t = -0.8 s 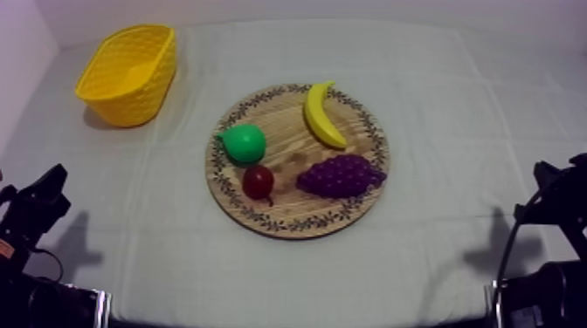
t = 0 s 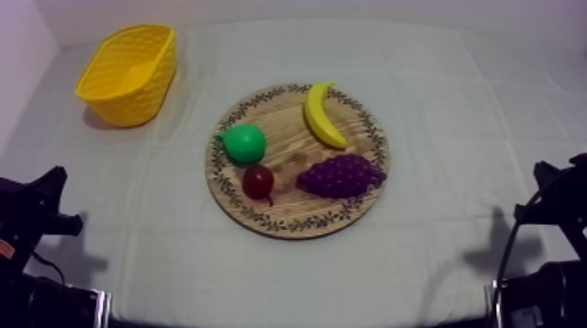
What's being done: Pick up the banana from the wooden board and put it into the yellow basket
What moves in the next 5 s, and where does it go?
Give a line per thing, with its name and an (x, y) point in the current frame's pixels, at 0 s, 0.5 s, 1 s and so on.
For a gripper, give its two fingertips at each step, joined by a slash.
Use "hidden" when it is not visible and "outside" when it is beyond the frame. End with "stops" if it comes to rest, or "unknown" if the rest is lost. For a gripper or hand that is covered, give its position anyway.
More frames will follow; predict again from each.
robot's left gripper: (64, 172)/(64, 172) (64, 172)/(64, 172) (64, 172)/(64, 172) (65, 166)/(65, 166) (74, 115)/(74, 115) (131, 20)/(131, 20) outside (240, 46)/(262, 40) (233, 56)/(273, 43) (256, 69)/(294, 62) (278, 101)/(312, 98)

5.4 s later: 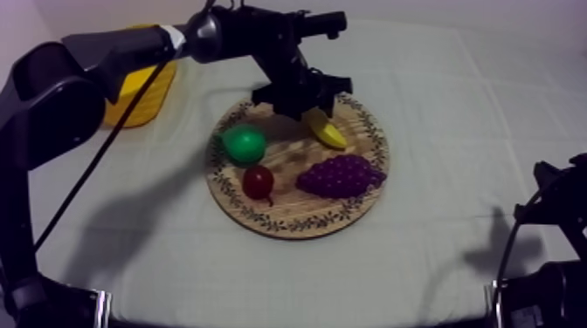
yellow banana: (321, 116) (321, 120) (304, 79) (198, 55) (113, 41) (117, 64) (124, 76) (128, 83) stops
robot's left gripper: (297, 116)/(329, 115) (307, 119)/(327, 117) (290, 81)/(310, 79) (174, 20)/(192, 14) (101, 58)/(117, 50) (114, 69)/(131, 62) (114, 72)/(135, 64) (125, 60)/(127, 59) (100, 70)/(100, 70) (76, 150)/(76, 150) (68, 185)/(68, 185)

